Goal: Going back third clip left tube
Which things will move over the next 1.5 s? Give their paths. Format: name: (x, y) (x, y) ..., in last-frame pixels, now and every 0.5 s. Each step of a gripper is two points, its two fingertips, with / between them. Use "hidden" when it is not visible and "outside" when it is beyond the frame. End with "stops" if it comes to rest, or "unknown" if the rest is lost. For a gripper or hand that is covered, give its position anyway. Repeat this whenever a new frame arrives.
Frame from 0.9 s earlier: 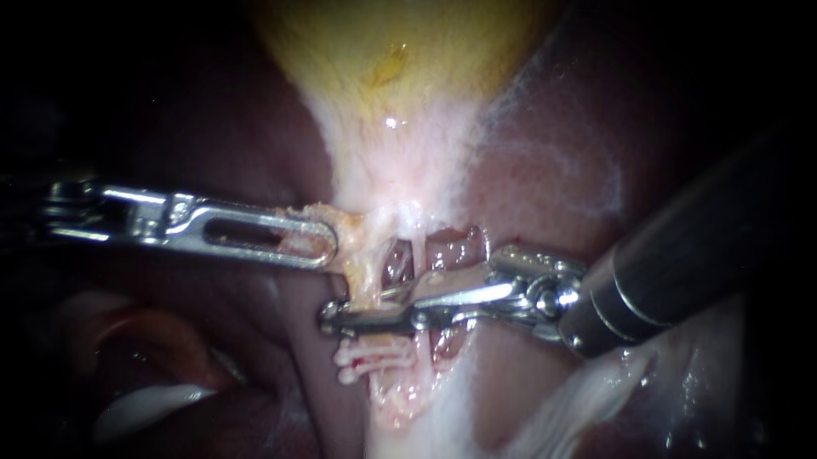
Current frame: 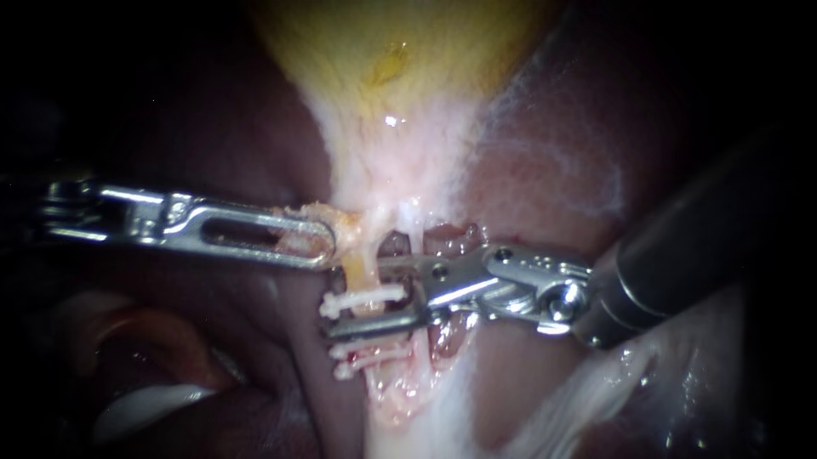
right gripper: (342, 269)/(323, 330) (426, 230)/(427, 303) (498, 224)/(504, 306) (504, 221)/(512, 306)

